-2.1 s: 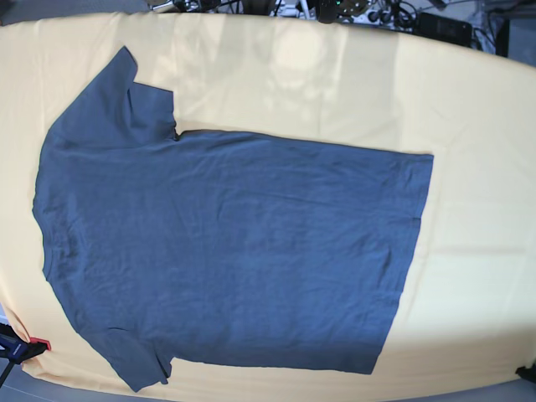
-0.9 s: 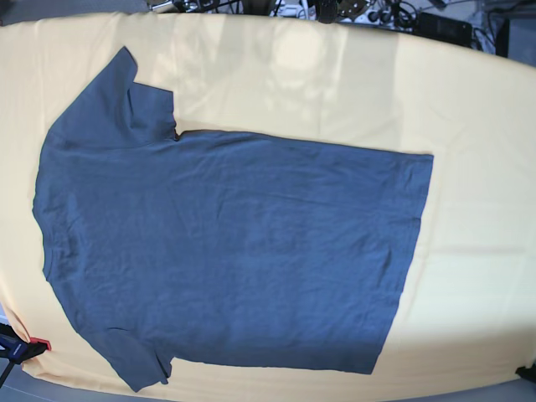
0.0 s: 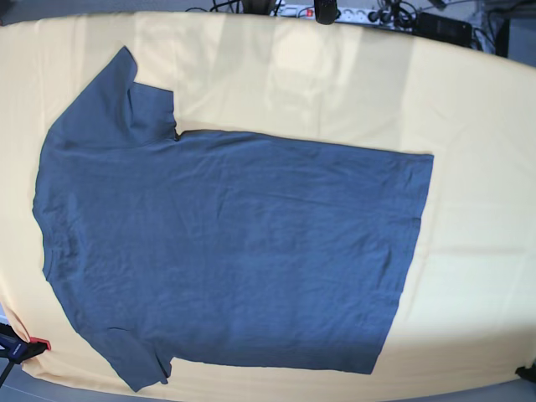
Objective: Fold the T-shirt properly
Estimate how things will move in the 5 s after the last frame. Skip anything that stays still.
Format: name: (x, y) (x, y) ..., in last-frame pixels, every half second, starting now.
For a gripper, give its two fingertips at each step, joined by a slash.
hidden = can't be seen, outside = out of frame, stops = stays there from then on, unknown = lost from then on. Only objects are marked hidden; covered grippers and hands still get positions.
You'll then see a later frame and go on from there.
robot's left gripper: outside outside outside (412, 4)/(412, 2) (433, 47)/(432, 46) (435, 64)/(435, 63) (445, 135)/(444, 133) (438, 156)/(438, 154) (431, 168)/(430, 140) (413, 189)/(414, 162) (405, 189)/(406, 173)
robot's right gripper: outside outside outside outside (81, 26)/(80, 27) (62, 56)/(61, 57) (94, 79)/(93, 80) (113, 89)/(112, 91) (118, 86)/(117, 87) stops

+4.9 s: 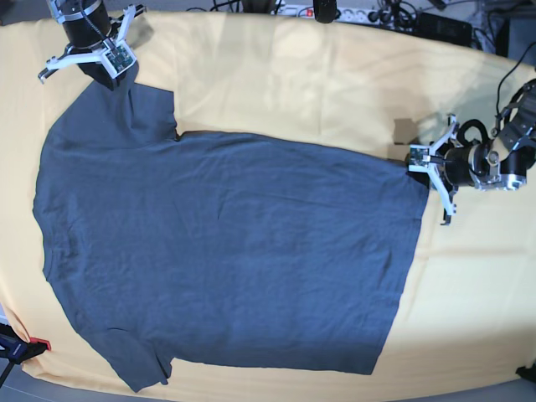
blue T-shirt: (214, 240) (214, 240) (214, 240) (215, 240) (217, 229) (219, 195) (221, 170) (219, 179) (218, 194) (217, 202) (217, 204)
robot's left gripper: (406, 182)/(406, 179) (407, 183)/(407, 181) (407, 183)/(407, 181) (407, 183)/(407, 181) (416, 162)/(416, 160) (422, 87)/(423, 85) (426, 54)/(427, 52) (411, 116)/(411, 114) (399, 164)/(400, 162) (399, 190)/(399, 188) (400, 206)/(400, 205)
robot's right gripper: (118, 86)/(117, 87) (138, 69)/(117, 85) (143, 57)/(122, 75) (106, 93)/(103, 94) (86, 79)/(83, 81) (77, 17)/(75, 19) (58, 25)/(56, 27) (51, 89)/(49, 91) (70, 153)/(67, 155) (70, 172)/(68, 174) (64, 183)/(61, 185)

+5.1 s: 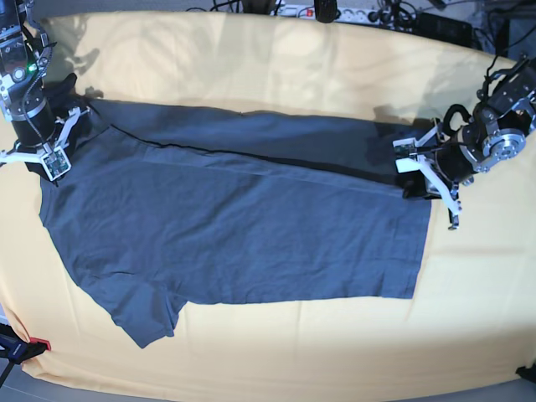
robot's left gripper: (403, 207)/(403, 205) (426, 234)/(414, 206) (400, 197)/(400, 196) (416, 148)/(418, 123) (413, 140)/(418, 111) (412, 170)/(414, 141) (406, 186)/(405, 157) (413, 197)/(410, 169) (411, 174)/(411, 172) stops
robot's right gripper: (65, 183)/(62, 184) (85, 177)/(59, 195) (100, 154)/(99, 155) (115, 96)/(109, 104) (113, 99)/(107, 107) (112, 101)/(106, 109) (113, 101)/(106, 109) (112, 101)/(106, 109) (112, 101)/(106, 109) (98, 91)/(76, 118) (71, 108)/(65, 115)

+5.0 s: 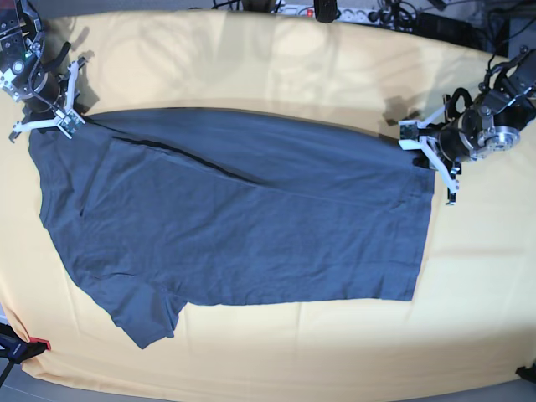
blue T-shirt: (215, 208) (213, 191) (213, 163) (212, 139) (214, 129) stops
robot's left gripper: (413, 175)/(413, 173) (422, 166)/(422, 163) (425, 113)/(426, 111) (426, 87)/(427, 85) (442, 94)/(450, 63) (436, 90)/(446, 58) (442, 156)/(442, 154) (473, 261)/(472, 260) (473, 290)/(472, 290) (443, 233)/(428, 237) (404, 230)/(389, 232)
robot's right gripper: (76, 107)/(66, 118) (54, 111)/(51, 114) (54, 49)/(52, 53) (58, 22)/(56, 25) (59, 6)/(41, 37) (35, 22)/(14, 55) outside outside outside stops

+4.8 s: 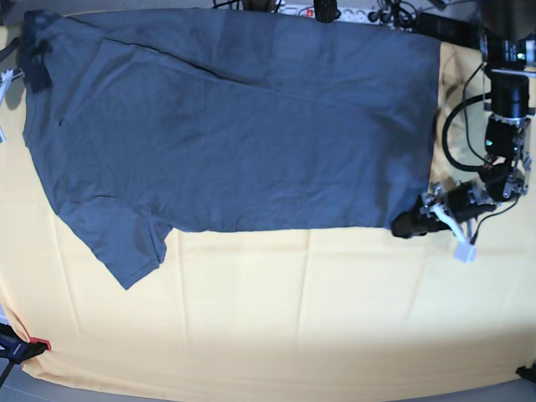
blue T-shirt: (214, 127) (216, 128) (217, 128) (217, 128) (217, 128) (229, 142) (238, 183) (234, 180) (229, 168) (229, 159) (228, 146)
robot's left gripper: (414, 229)/(399, 231) (401, 230)/(400, 230) (404, 242)/(403, 242) (404, 241)/(403, 241) (404, 240)/(403, 240) (406, 254)/(405, 254) (425, 313)/(424, 313) (406, 299)/(405, 299) (423, 268)/(422, 268) (426, 253)/(426, 252) (428, 235)/(428, 235)
robot's right gripper: outside outside (23, 220)/(5, 223) (65, 248)/(53, 242) (100, 241)/(88, 235) (89, 253)/(88, 253) (75, 287)/(74, 286) (77, 297)/(76, 297) (80, 250)/(79, 250) (55, 242)/(53, 243) (61, 216)/(60, 216)

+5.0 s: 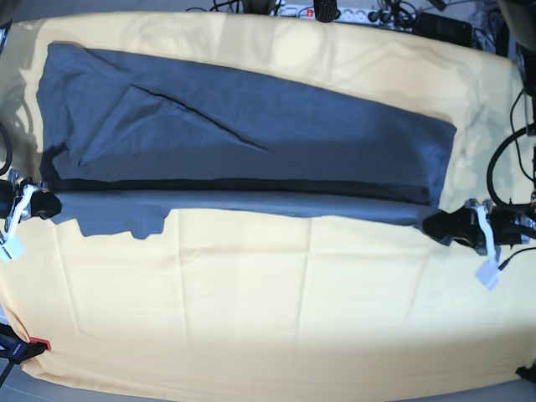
robot's left gripper: (428, 235)/(428, 235) (428, 213)/(427, 212) (431, 185)/(419, 176) (431, 182)/(418, 173) (435, 183)/(423, 174) (436, 184)/(423, 175) (435, 185)/(423, 176) (435, 185)/(423, 176) (456, 196)/(443, 187) (472, 208)/(458, 199) (515, 241)/(501, 234)
robot's right gripper: (61, 216)/(60, 216) (60, 191)/(59, 191) (65, 190)/(50, 196) (101, 221)/(80, 227) (99, 222)/(77, 225) (89, 245)/(88, 245) (103, 206)/(102, 206) (110, 138)/(109, 140) (106, 120)/(105, 122) (100, 106)/(84, 127) (94, 133)/(94, 134)

